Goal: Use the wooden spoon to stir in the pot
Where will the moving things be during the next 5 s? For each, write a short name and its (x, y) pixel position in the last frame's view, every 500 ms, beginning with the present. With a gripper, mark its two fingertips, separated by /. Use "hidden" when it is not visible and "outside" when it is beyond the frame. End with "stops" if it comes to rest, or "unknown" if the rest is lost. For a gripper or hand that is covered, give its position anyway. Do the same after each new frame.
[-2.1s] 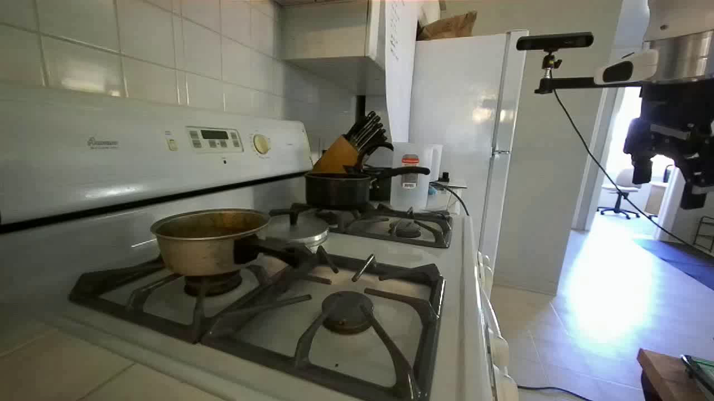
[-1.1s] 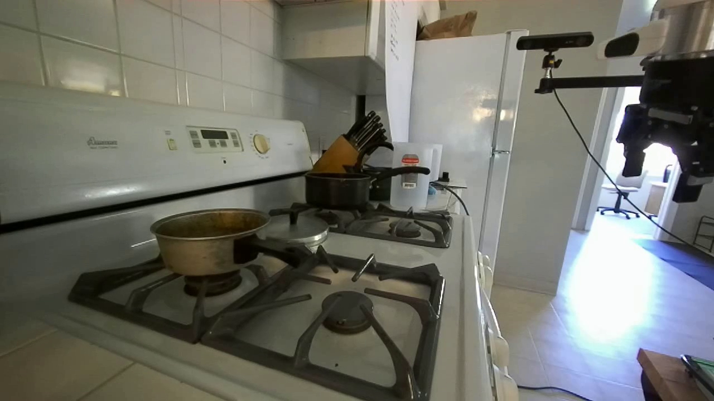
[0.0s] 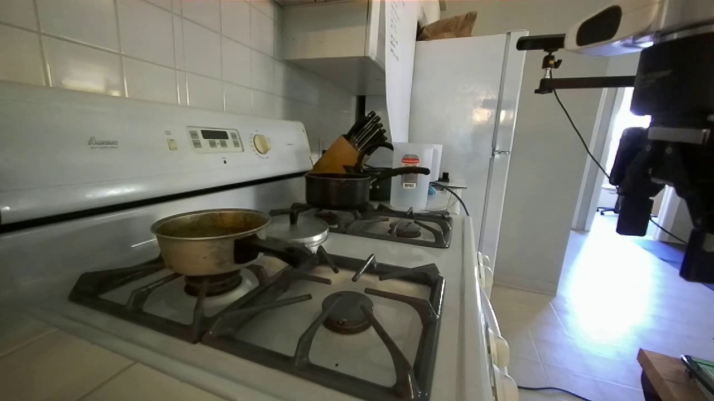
gripper: (627, 232)/(686, 273) (568, 238)/(619, 276) (558, 249)/(631, 293) (461, 316)/outside (383, 335)/outside (385, 371)/outside outside outside outside outside outside

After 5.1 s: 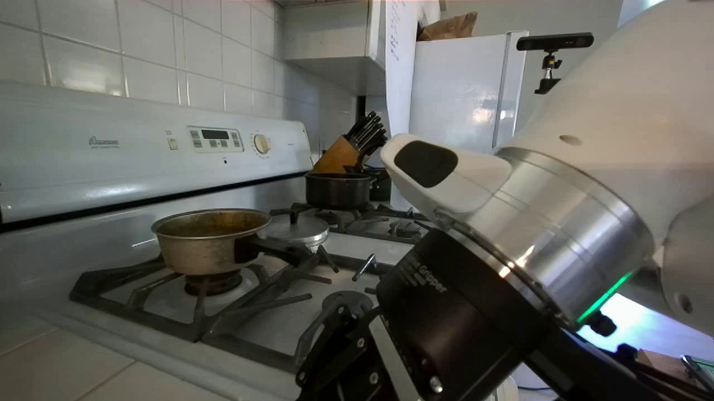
wooden slotted spoon: hidden (160, 382) (211, 256) (253, 211) (294, 178) (306, 160) (284, 159) (263, 158) (258, 159) (257, 166) (255, 182)
gripper: outside (238, 372)/outside (304, 255)/(299, 266) (353, 162)/(351, 162) (367, 161)/(366, 161) (364, 154)/(363, 155) (338, 141)/(340, 148) (313, 142)/(317, 151) (309, 139)/(313, 149) (307, 141)/(312, 151) (301, 156)/(307, 166)

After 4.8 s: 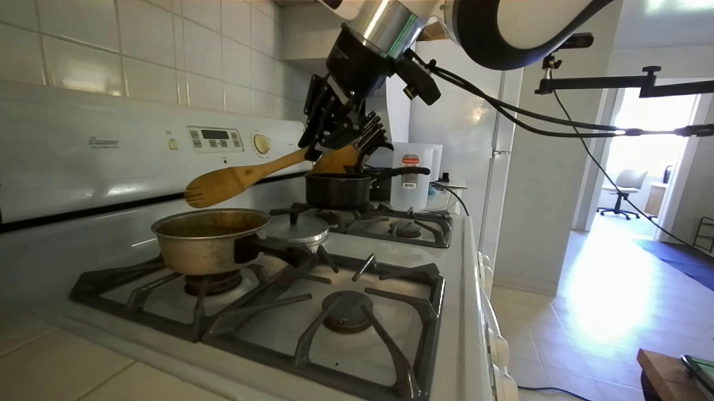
wooden slotted spoon: (257, 174) (252, 191) (250, 200) (250, 205) (250, 205) (252, 204) (256, 200) (257, 202) (257, 206) (255, 209) (253, 213)
gripper: (305, 149)/(310, 159) (298, 164)/(304, 174) (292, 173)/(298, 183) (290, 179)/(296, 190) (287, 182)/(294, 193) (294, 173)/(300, 184) (299, 169)/(305, 179) (288, 181)/(294, 191) (290, 182)/(296, 193) (301, 178)/(307, 188) (294, 186)/(301, 197)

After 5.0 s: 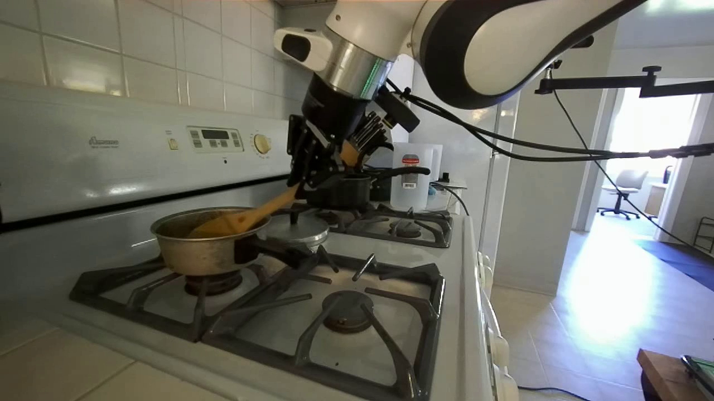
wooden slotted spoon: (253, 213) (263, 207) (270, 202) (263, 207) (262, 209) (268, 206) (253, 216) (261, 206) (271, 197) (293, 189) (316, 169)
gripper: (294, 186)/(301, 197) (307, 175)/(313, 185) (309, 176)/(315, 185) (295, 186)/(302, 197) (306, 178)/(312, 188) (307, 180)/(312, 190) (294, 193)/(300, 203) (299, 183)/(304, 193) (311, 178)/(315, 186) (335, 162)/(337, 166) (359, 159)/(360, 158)

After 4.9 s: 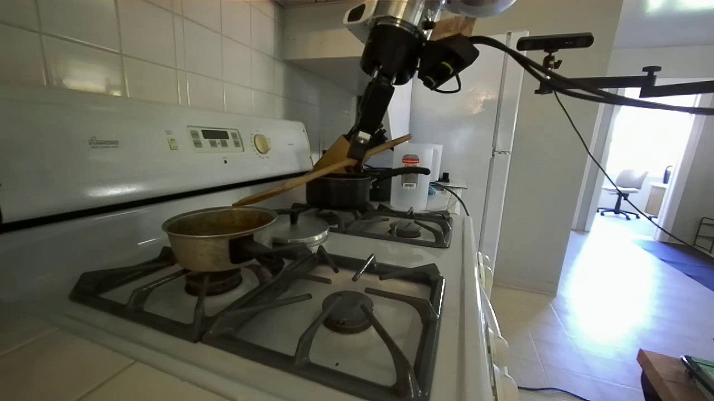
wooden slotted spoon: (314, 175) (335, 139) (377, 176) (398, 244) (369, 308) (264, 364) hidden hidden hidden hidden hidden
gripper: (355, 160)/(356, 160) (389, 130)/(391, 121) (437, 164)/(444, 155) (480, 198)/(498, 188) (502, 268)/(532, 265) (371, 336)/(382, 356) (268, 397)/outside outside outside (246, 285)/(217, 345) (346, 189)/(345, 198)

